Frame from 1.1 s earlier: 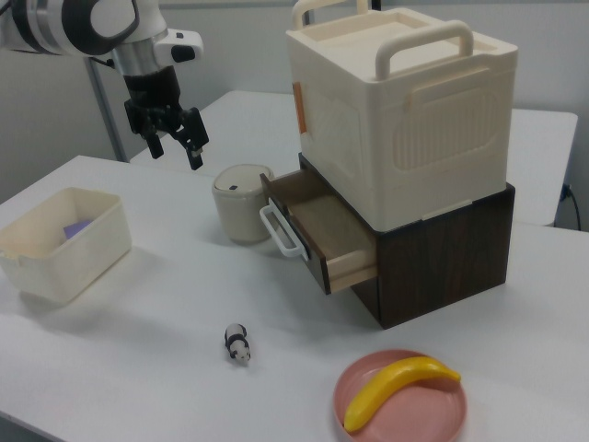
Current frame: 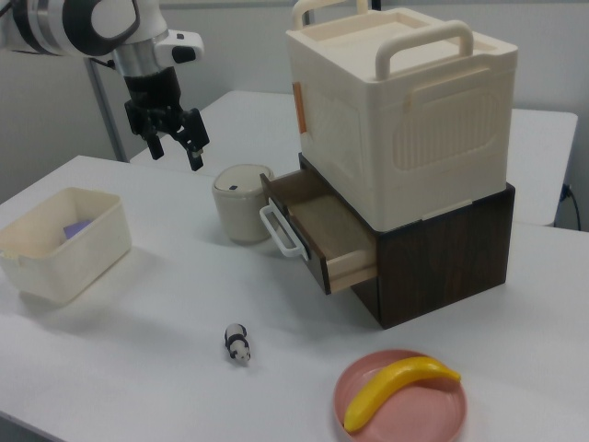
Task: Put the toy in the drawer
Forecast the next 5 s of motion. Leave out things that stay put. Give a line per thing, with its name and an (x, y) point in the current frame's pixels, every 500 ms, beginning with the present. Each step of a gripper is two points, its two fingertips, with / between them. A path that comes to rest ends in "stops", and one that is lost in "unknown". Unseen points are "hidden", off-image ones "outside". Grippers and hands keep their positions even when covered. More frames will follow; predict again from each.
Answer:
panda toy: (237, 343) (237, 343) (237, 343) (237, 343) (237, 343) (237, 343) (237, 343) (237, 343) (237, 343) (238, 329) (240, 310)
gripper: (197, 168)/(161, 158) (203, 176)/(160, 171) (203, 205)/(157, 203) (212, 239)/(161, 244) (244, 272)/(193, 288) (256, 288)/(207, 305) (261, 304)/(214, 320) (259, 322)/(212, 336) (257, 326)/(215, 340) (250, 332)/(230, 338) (253, 312)/(233, 318)

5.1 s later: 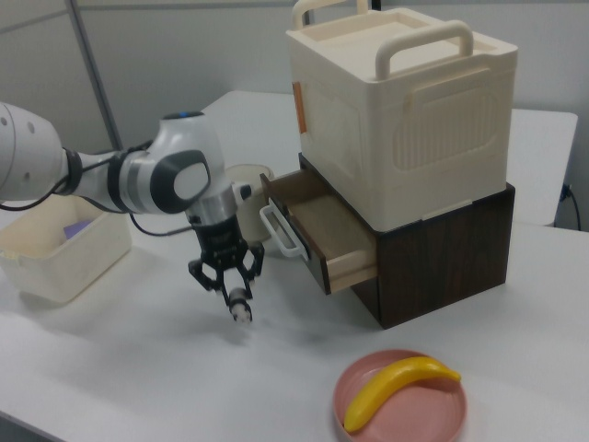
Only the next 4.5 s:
panda toy: (240, 306) (236, 252) (231, 198) (251, 192) (278, 199) (305, 205) (313, 217) (316, 229) stops
gripper: (250, 299)/(231, 305) (236, 230)/(217, 234) (238, 183)/(219, 186) (273, 182)/(254, 184) (313, 192)/(293, 192) (320, 196)/(300, 196) (330, 193)/(288, 192) (276, 169)/(232, 163) (212, 166)/(178, 154) (207, 177)/(174, 170)

